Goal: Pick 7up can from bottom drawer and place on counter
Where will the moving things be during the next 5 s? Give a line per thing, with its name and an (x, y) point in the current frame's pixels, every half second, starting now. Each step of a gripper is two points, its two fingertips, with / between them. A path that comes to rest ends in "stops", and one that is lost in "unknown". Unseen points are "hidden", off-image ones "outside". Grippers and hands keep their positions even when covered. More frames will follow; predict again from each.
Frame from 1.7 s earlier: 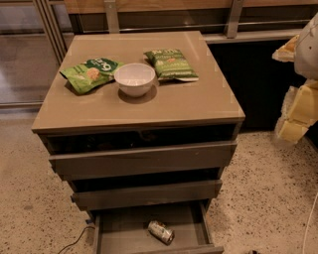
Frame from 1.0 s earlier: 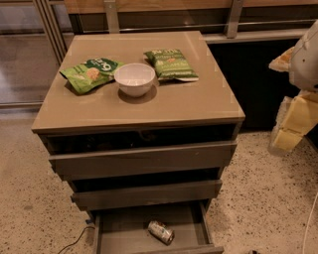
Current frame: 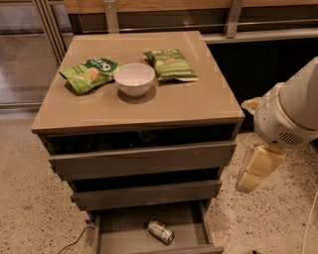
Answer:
robot gripper: (241, 190)/(242, 105) (226, 207)/(227, 129) (217, 220)/(218, 146) (211, 231)/(211, 159) (204, 245)/(203, 177) (199, 252)/(197, 193) (196, 252)/(194, 202) (194, 252)/(191, 204) (184, 252)/(182, 209) (174, 252)/(173, 212) (167, 252)/(167, 216)

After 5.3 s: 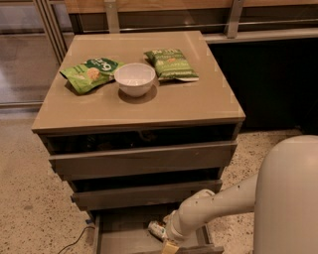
robot gripper: (164, 252)/(164, 219) (161, 245)/(164, 228) (161, 240)/(163, 231) (159, 239)/(162, 232) (155, 240)/(158, 232) (152, 239)/(154, 230) (151, 241)/(154, 230) (153, 243)/(157, 234) (158, 242)/(161, 234) (158, 240)/(161, 232) (156, 242)/(160, 234)

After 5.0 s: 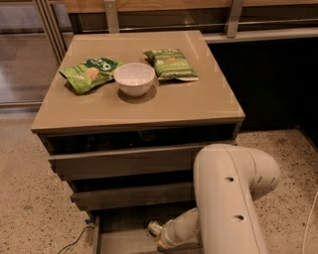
robot gripper: (156, 242)/(160, 234) (154, 240)/(158, 233) (153, 237)/(156, 230) (154, 234)/(158, 227) (158, 233)/(161, 226) (160, 233)/(163, 225) (160, 234)/(163, 225) (155, 243)/(165, 222) (152, 247)/(167, 218) (151, 245)/(167, 217) (149, 244)/(165, 217)

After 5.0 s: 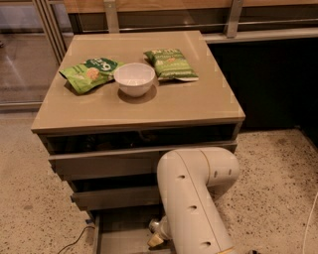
silver 7up can: (162, 231) (161, 231) (161, 231) (161, 232) (160, 232) (161, 232) (161, 232) (162, 231) (163, 230) (167, 227) (174, 223)
robot gripper: (149, 244)/(165, 217) (149, 243)/(165, 218) (149, 242)/(165, 218) (150, 242)/(164, 221) (151, 239)/(163, 223) (152, 237)/(163, 224) (153, 236)/(163, 225) (154, 236)/(164, 224) (155, 236)/(165, 223) (159, 233)/(169, 220) (166, 230)/(177, 216)

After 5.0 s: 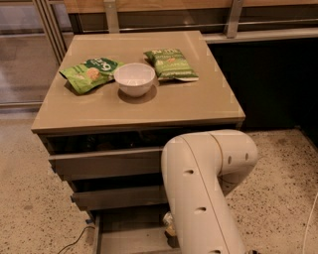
silver 7up can: (174, 223) (176, 224) (179, 226) (189, 230) (194, 228) (196, 219) (198, 200) (200, 192) (202, 183) (204, 162) (207, 145)
robot gripper: (166, 230)/(177, 216) (167, 232)/(179, 217) (171, 235)/(183, 218) (181, 240)/(195, 220) (185, 239)/(201, 218) (186, 230)/(204, 210) (188, 210)/(207, 191) (190, 202)/(209, 183) (191, 193)/(212, 174) (193, 173)/(215, 153) (194, 158)/(217, 136)

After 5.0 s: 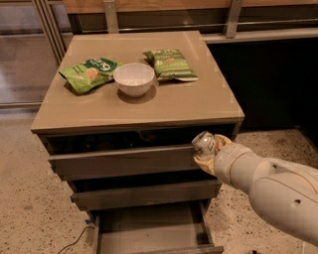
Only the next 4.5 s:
silver 7up can: (207, 145) (211, 129) (210, 112) (202, 101) (185, 101) (179, 97) (178, 93) (173, 81) (168, 69) (169, 66)
robot gripper: (194, 158)/(217, 136) (197, 141)/(222, 118) (196, 125)/(222, 100) (188, 114)/(214, 89) (171, 112)/(196, 89) (166, 110)/(190, 86) (164, 105)/(189, 81) (159, 92)/(185, 71) (154, 79)/(180, 60) (155, 75)/(182, 59)

